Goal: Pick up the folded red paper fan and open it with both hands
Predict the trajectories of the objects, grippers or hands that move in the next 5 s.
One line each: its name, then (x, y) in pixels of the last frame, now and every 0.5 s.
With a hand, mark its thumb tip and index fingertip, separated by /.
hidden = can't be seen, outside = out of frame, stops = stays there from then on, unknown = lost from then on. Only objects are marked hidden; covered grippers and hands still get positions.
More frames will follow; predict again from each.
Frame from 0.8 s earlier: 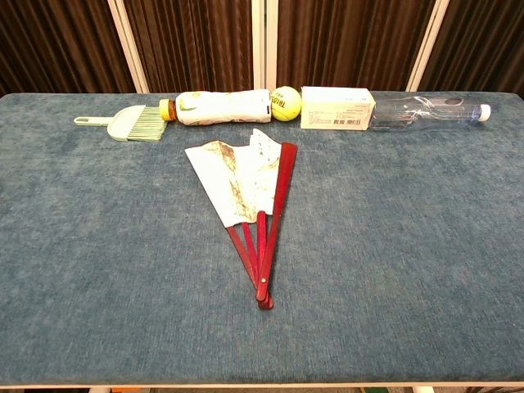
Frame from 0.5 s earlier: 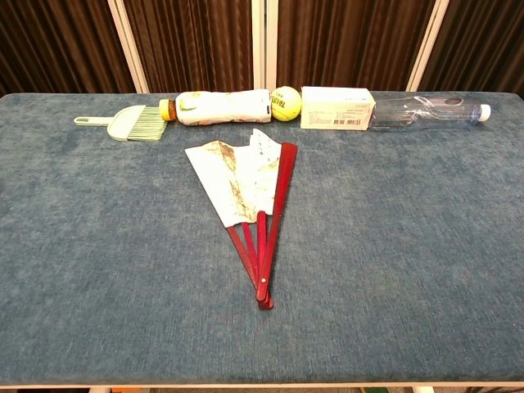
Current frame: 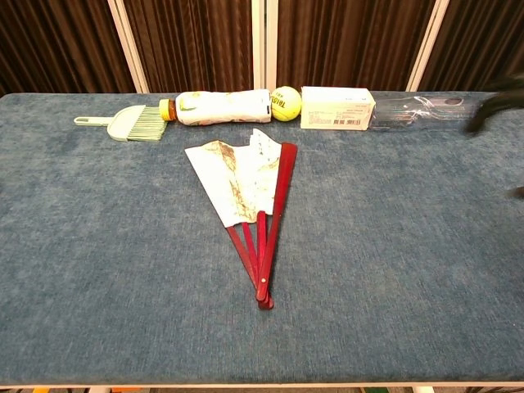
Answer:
red paper folding fan: (248, 193) (248, 193) (248, 193) (235, 192) (230, 192) (226, 114) (218, 50) (200, 48) (199, 56) (207, 58) (238, 69)
left robot hand: outside outside outside outside outside outside (182, 115)/(187, 63) (207, 89)/(184, 68) (197, 82)/(169, 81) (163, 102)/(136, 88) (115, 116)/(100, 94)
right robot hand: (507, 194)/(468, 132) (338, 202)/(315, 167) (291, 210)/(271, 176) (268, 201)/(255, 190) (258, 178)/(246, 174) (247, 93)/(253, 84) (230, 22)/(251, 11) (197, 15)/(218, 6) (192, 15)/(215, 6) (233, 2)/(253, 0) (324, 26)/(328, 11)

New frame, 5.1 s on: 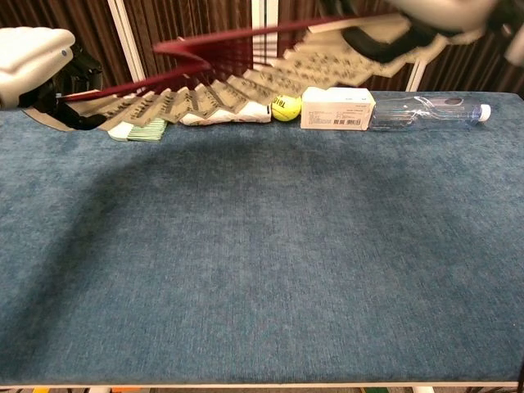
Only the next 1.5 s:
red paper folding fan: (246, 72) (257, 115) (276, 159) (295, 187)
left robot hand: (105, 119)/(93, 95) (118, 139)/(113, 119) (132, 170)/(143, 123) (142, 199)/(171, 108)
right robot hand: (344, 33)/(345, 14) (378, 94)/(368, 76) (418, 171)/(382, 124) (447, 230)/(383, 140)

